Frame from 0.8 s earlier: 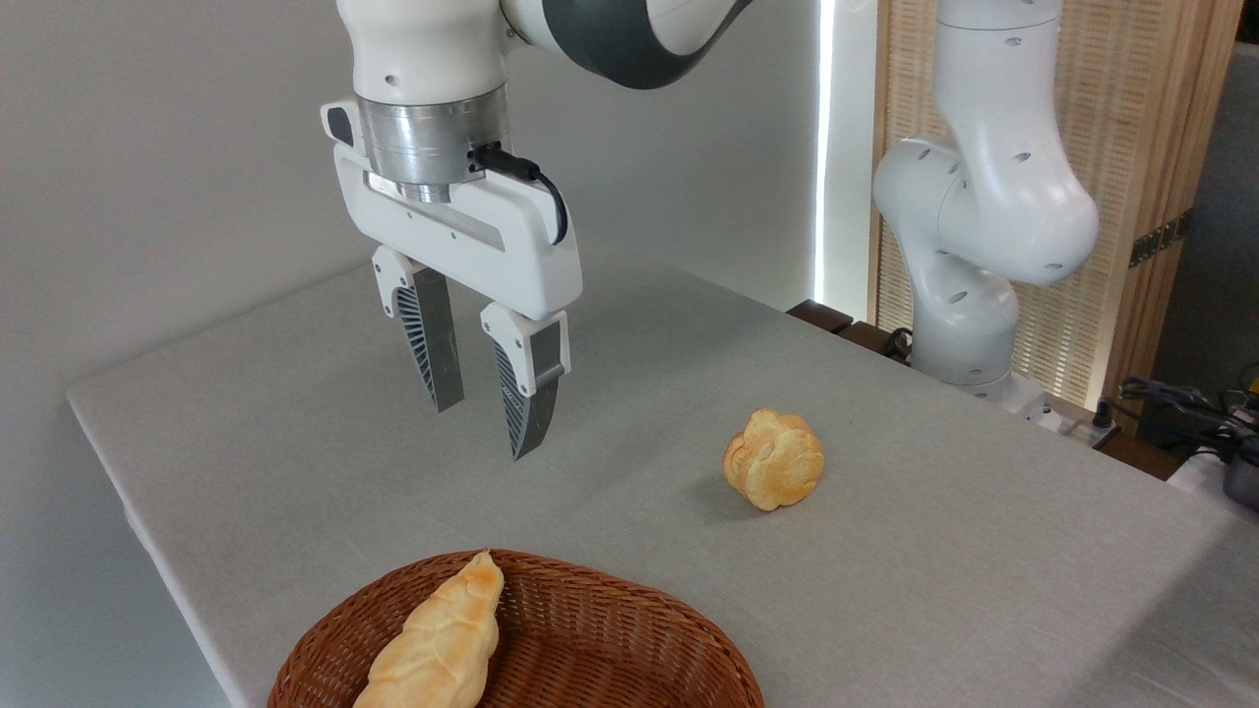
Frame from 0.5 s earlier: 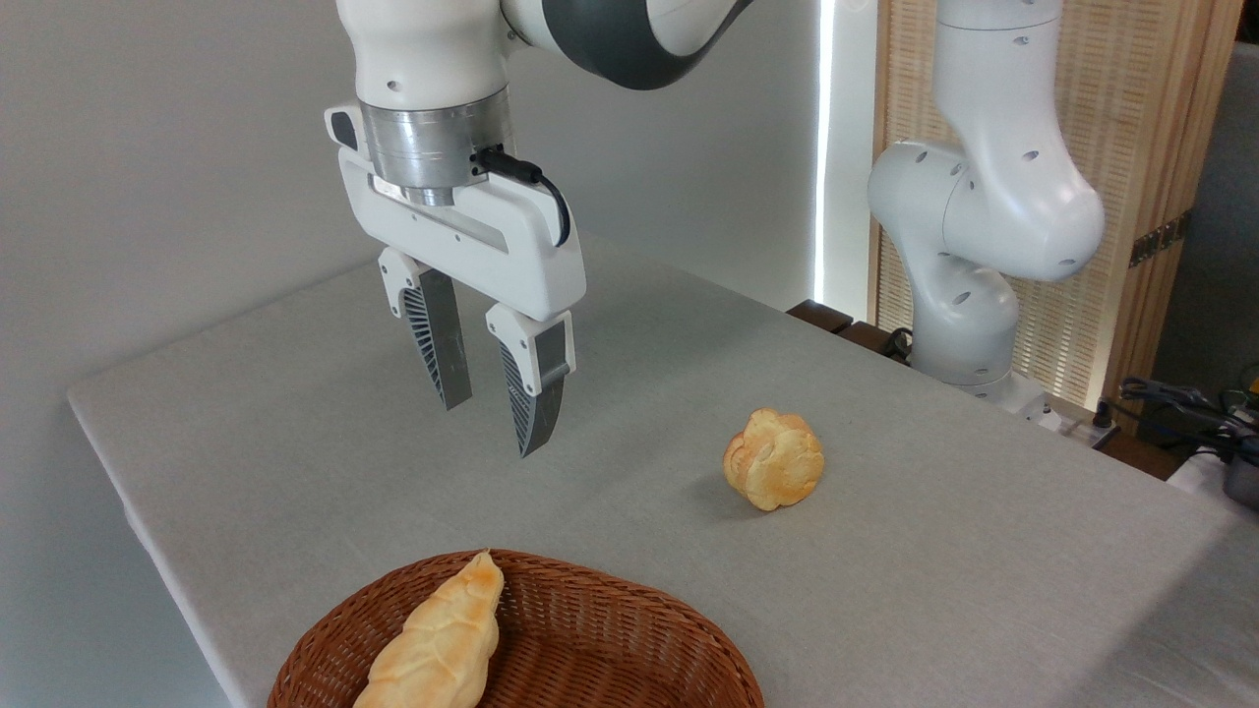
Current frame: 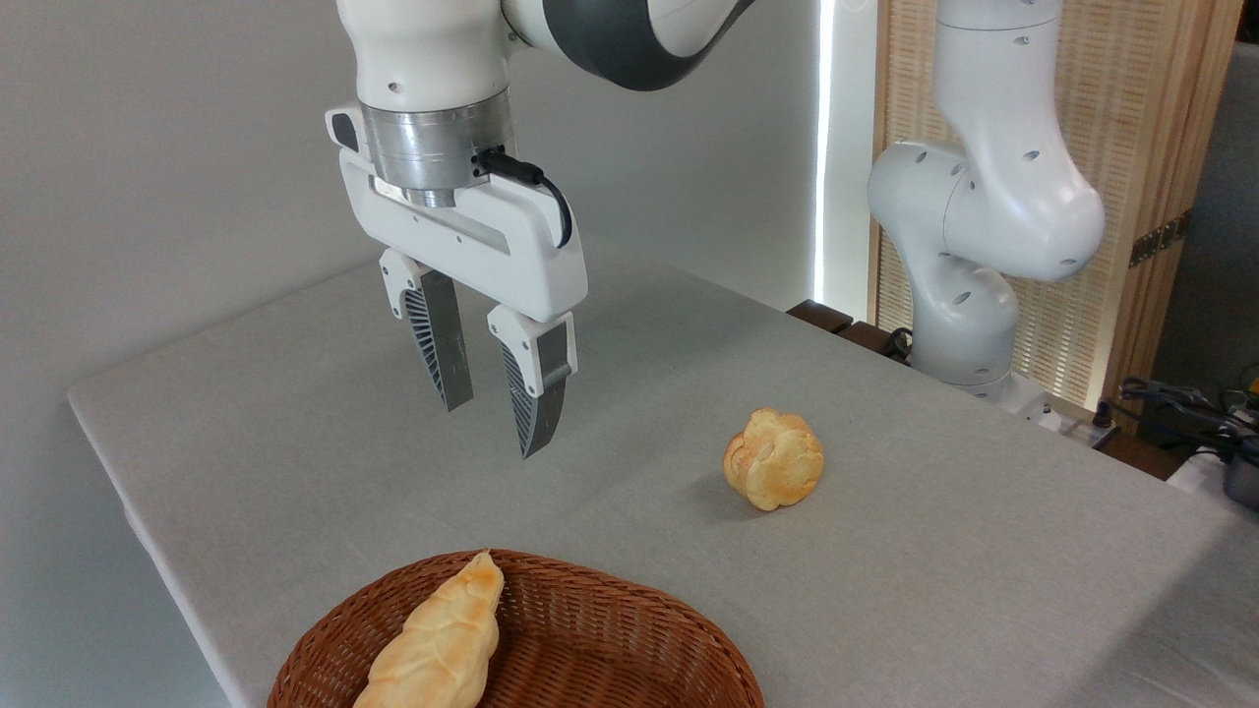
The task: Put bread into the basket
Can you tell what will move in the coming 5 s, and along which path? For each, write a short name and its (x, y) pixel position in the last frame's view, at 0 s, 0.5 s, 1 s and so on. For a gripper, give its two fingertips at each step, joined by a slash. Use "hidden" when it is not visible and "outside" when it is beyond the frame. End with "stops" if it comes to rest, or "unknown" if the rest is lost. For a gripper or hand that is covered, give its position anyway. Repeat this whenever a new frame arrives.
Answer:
round golden bread roll: (775, 460) (775, 460) (775, 460) (775, 460) (775, 460) (775, 460) (775, 460) (775, 460) (775, 461) (755, 469) (655, 504)
robot gripper: (460, 407)/(535, 454) (460, 407)/(535, 454) (460, 407)/(534, 455) (478, 408)/(547, 458) (548, 410)/(607, 464) (643, 417)/(695, 479) (711, 421)/(760, 479) (744, 427)/(789, 480) (755, 437)/(793, 485) (739, 451)/(765, 491) (637, 482)/(668, 524)

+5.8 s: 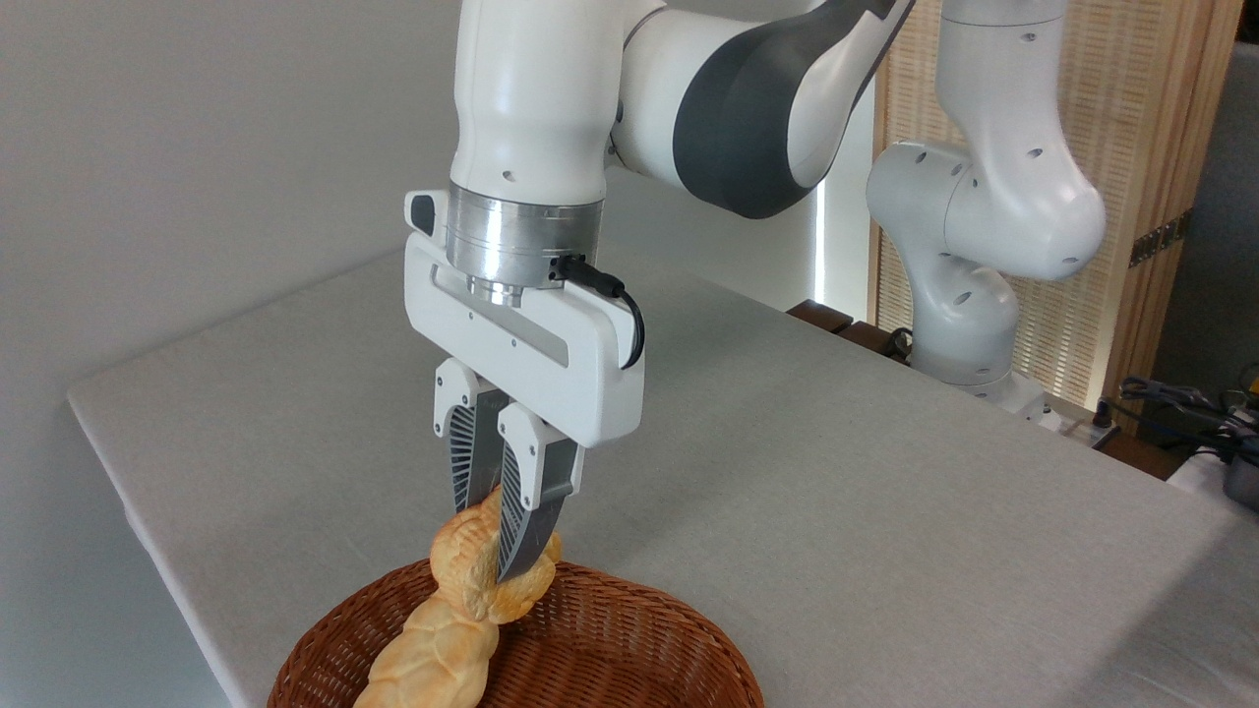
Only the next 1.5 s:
round golden bread roll: (496, 561) (574, 669) (643, 700) (643, 700)
robot gripper: (474, 533)/(511, 578) (452, 537)/(517, 596) (407, 501)/(484, 566) (447, 423)/(523, 478)

